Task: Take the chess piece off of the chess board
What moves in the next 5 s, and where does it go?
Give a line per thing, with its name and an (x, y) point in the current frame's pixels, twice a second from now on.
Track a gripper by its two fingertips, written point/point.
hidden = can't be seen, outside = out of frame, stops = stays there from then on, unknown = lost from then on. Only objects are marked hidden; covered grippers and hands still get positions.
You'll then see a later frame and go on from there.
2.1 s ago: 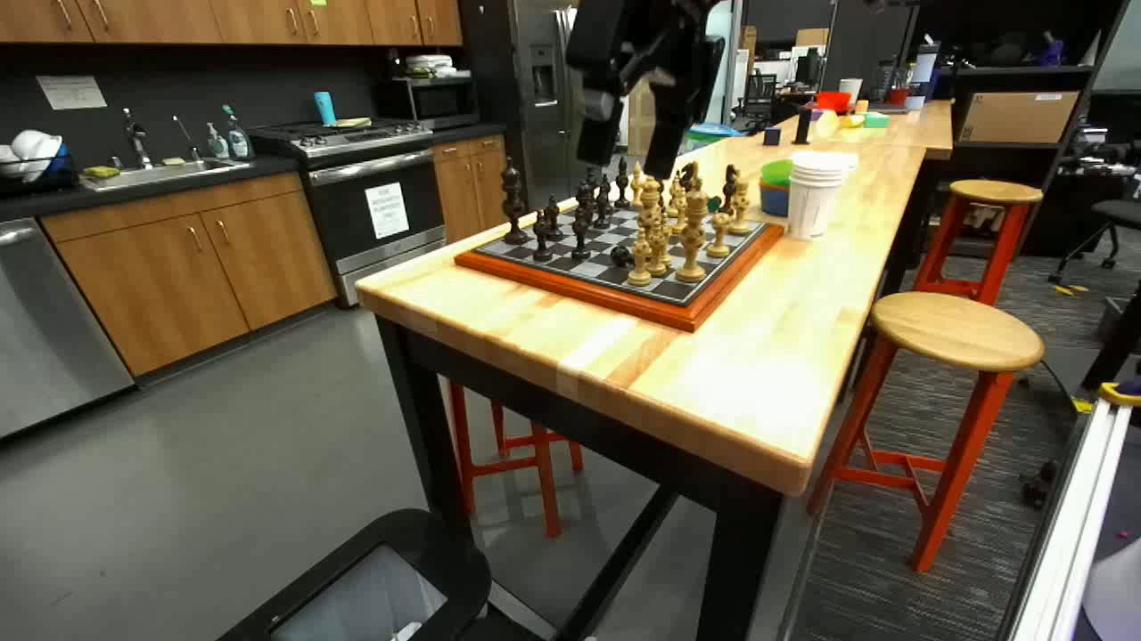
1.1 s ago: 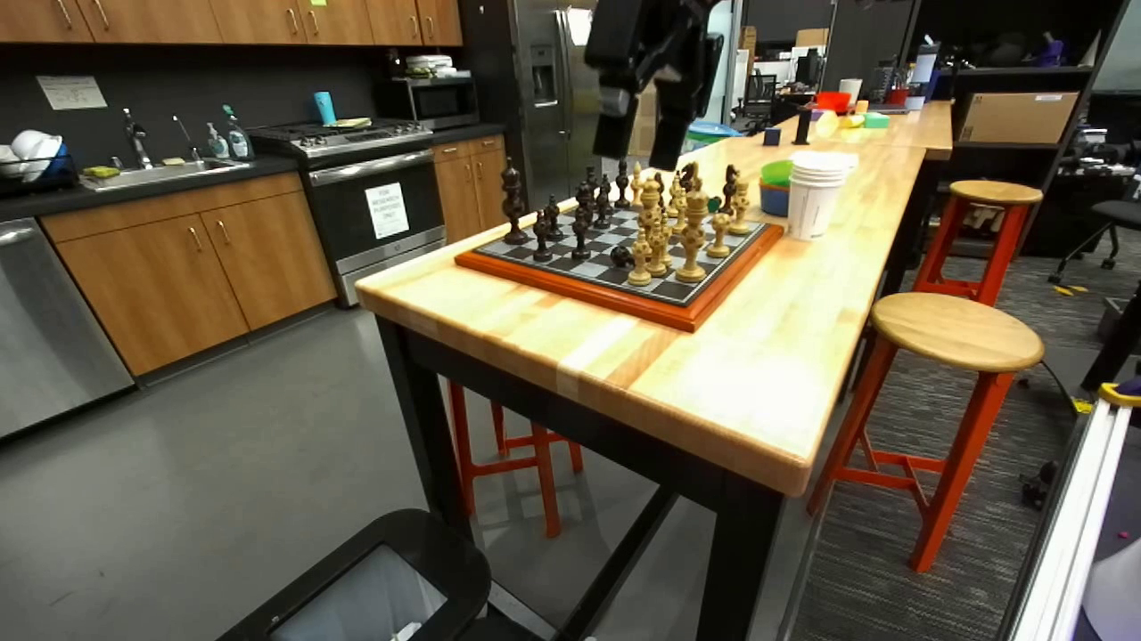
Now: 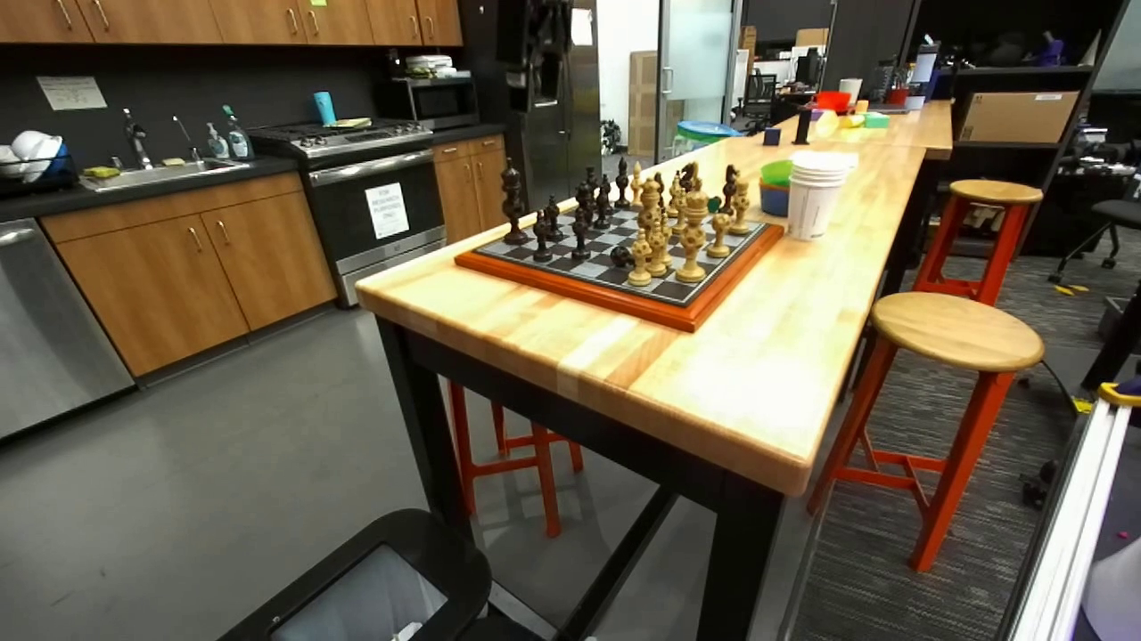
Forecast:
gripper: (548, 100)/(521, 113) (538, 104)/(512, 119) (553, 106)/(529, 121) (552, 132)/(530, 146) (548, 149)/(525, 163) (567, 159)/(546, 173) (575, 174)/(556, 187) (565, 178)/(546, 187) (555, 189)/(535, 198) (555, 206)/(535, 214) (547, 220)/(538, 224)

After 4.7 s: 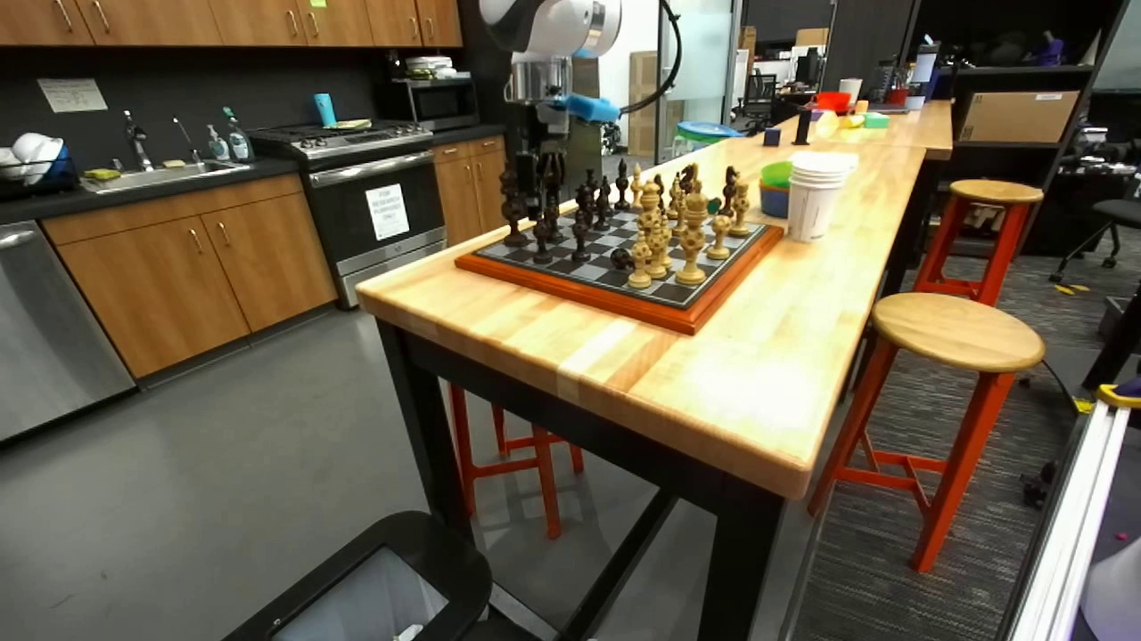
dark chess pawn: (549, 215) (548, 185) (548, 154) (556, 128) (573, 123) (620, 125) (656, 130) (655, 143) (650, 164) (647, 173) (647, 177)
gripper: (552, 213)/(536, 220) (543, 216)/(538, 218) (540, 167)/(537, 168) (556, 119)/(553, 121) (561, 126)/(558, 127) (627, 125)/(623, 127) (657, 130)/(653, 131) (655, 138)/(651, 139) (649, 161)/(645, 163) (645, 165)/(641, 167) (646, 172)/(641, 174)

